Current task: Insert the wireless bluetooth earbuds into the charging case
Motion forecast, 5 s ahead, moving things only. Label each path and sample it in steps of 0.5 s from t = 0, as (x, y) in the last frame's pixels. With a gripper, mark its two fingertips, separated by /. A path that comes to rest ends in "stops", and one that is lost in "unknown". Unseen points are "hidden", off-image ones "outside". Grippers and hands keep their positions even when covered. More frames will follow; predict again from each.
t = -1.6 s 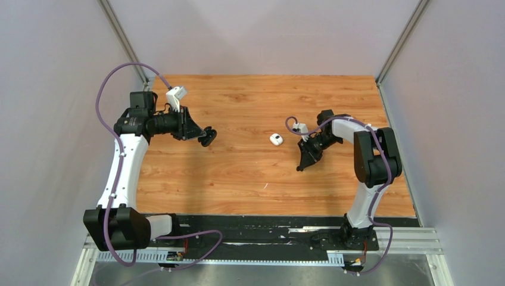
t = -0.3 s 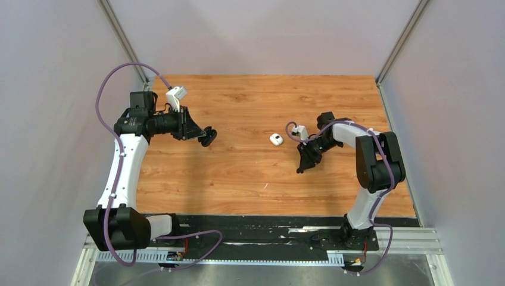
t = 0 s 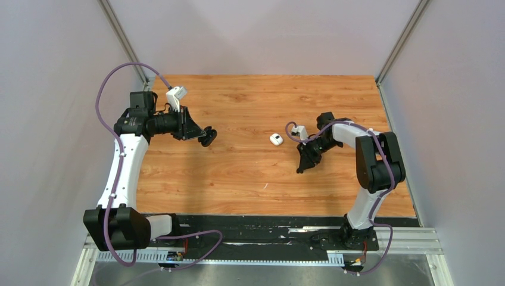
black charging case: (208, 137) (218, 142) (230, 147) (241, 150) (250, 154) (250, 147) (250, 139) (249, 135) (248, 132) (242, 137) (231, 158)
black earbud: (299, 171) (292, 159) (282, 149) (267, 149) (256, 149) (255, 150) (256, 152) (255, 150) (254, 145) (253, 143) (253, 137)
robot's left gripper: (204, 132)/(206, 133) (204, 132)/(206, 133) (227, 142)/(228, 143) (249, 143)/(249, 145) (251, 147)/(251, 147) (250, 145)/(250, 145) (250, 132)/(250, 132) (248, 129)/(248, 129) (248, 125)/(248, 125) (246, 122)/(246, 122) (250, 125)/(250, 125)
robot's right gripper: (299, 170)/(300, 168) (296, 171)/(296, 171) (284, 149)/(284, 148) (263, 147)/(263, 146) (258, 149)/(257, 148) (257, 149)/(257, 148) (258, 152)/(257, 151) (257, 153)/(257, 152) (255, 143)/(255, 143) (253, 143)/(253, 142) (254, 136)/(254, 136)

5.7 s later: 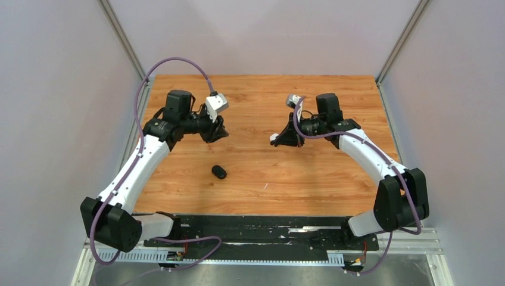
black charging case: (219, 171) (219, 171) (219, 171) (219, 171) (219, 171) (219, 171) (219, 171) (219, 171) (221, 167) (236, 148) (250, 131)
black earbud: (272, 144) (285, 170) (288, 178) stops
robot's left gripper: (225, 128)/(229, 134) (217, 154)/(218, 163) (212, 154)/(216, 163) (203, 153)/(210, 162) (189, 149)/(199, 149) (185, 144)/(196, 143) (185, 144)/(196, 144) (188, 144)/(198, 144) (190, 145)/(199, 146) (219, 134)/(222, 152) (243, 120)/(244, 139)
robot's right gripper: (274, 143)/(274, 142) (285, 169)/(285, 168) (288, 177)/(289, 176) (285, 150)/(288, 145) (232, 176)/(234, 161) (218, 175)/(223, 160) (208, 174)/(219, 160) (218, 174)/(226, 162) (222, 174)/(224, 167) (251, 135)/(251, 131) (258, 136)/(255, 133)

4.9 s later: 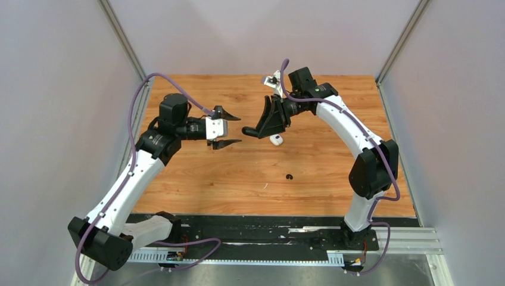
robot's left gripper: (241, 121)/(242, 140) (253, 129)/(253, 136) (253, 134)/(253, 141) (249, 141)/(249, 147) (250, 136)/(251, 142) (250, 134)/(251, 140) (252, 133)/(253, 138) (252, 133)/(253, 138) stops
robot's right gripper: (258, 136)/(255, 133) (259, 136)/(256, 133) (265, 129)/(263, 119) (256, 140)/(255, 126) (254, 140)/(254, 128) (254, 138)/(254, 134) (255, 137)/(255, 133) (259, 127)/(260, 123) (260, 124)/(260, 120) (260, 126)/(261, 119) (260, 130)/(260, 119)

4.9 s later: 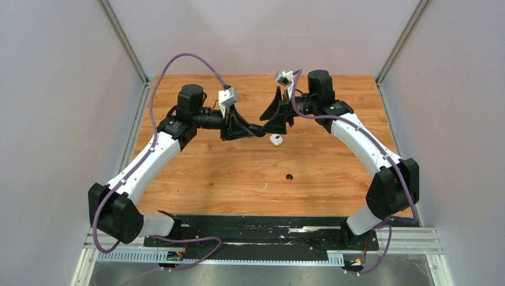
robot's left gripper: (253, 130)/(254, 134) (253, 128)/(253, 133) (252, 129)/(253, 133) (253, 125)/(254, 129) (253, 126)/(254, 130) (254, 122)/(255, 126) (254, 123)/(255, 127) (242, 110)/(246, 118) (241, 112)/(247, 116) (246, 121)/(249, 128) (247, 123)/(250, 129)
robot's right gripper: (260, 130)/(260, 118) (259, 129)/(259, 122) (261, 125)/(261, 121) (261, 125)/(261, 121) (261, 122)/(263, 116) (262, 125)/(263, 119) (261, 122)/(261, 121) (264, 123)/(264, 121) (259, 130)/(259, 128) stops

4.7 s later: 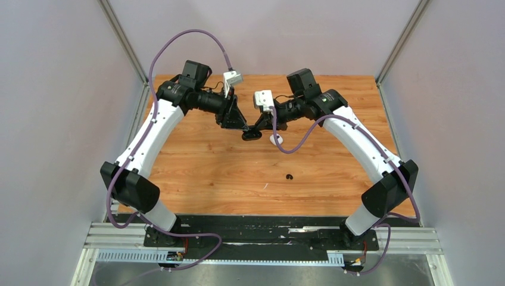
black charging case: (252, 134) (251, 134) (249, 135) (249, 134) (246, 135) (242, 137) (238, 140) stops
robot's left gripper: (247, 123)/(249, 128) (248, 124)/(250, 128) (248, 125)/(250, 131) (249, 127)/(249, 129) (245, 128)/(245, 130) (240, 130)/(240, 131) (235, 132)/(236, 133) stops
robot's right gripper: (256, 129)/(256, 127) (256, 129)/(255, 128) (255, 130)/(254, 128) (254, 129)/(254, 128) (263, 123)/(264, 108) (284, 165)/(286, 156) (288, 170)/(291, 165) (288, 175)/(291, 169) (287, 176)/(290, 170) (287, 177)/(289, 174) (288, 177)/(288, 176)

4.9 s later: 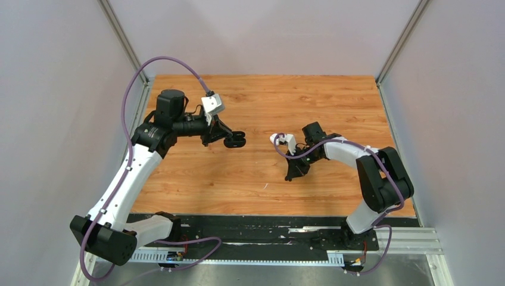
black charging case: (234, 139) (237, 140) (243, 139) (248, 138) stops
black earbud: (288, 179) (285, 153) (266, 142) (249, 132) (249, 133) (248, 137) (247, 137) (247, 137) hidden hidden hidden
robot's left gripper: (232, 132)/(232, 133) (234, 133)/(234, 134) (245, 133)/(245, 134) (246, 130)/(246, 131) stops
robot's right gripper: (288, 177)/(288, 176) (285, 153)/(286, 152) (263, 128)/(263, 126) (253, 132)/(253, 131) (252, 134)/(252, 133) (251, 136)/(251, 135) (251, 136)/(251, 134) (250, 138)/(250, 136) (249, 140)/(249, 133) (260, 136)/(262, 121) (254, 133)/(257, 122)

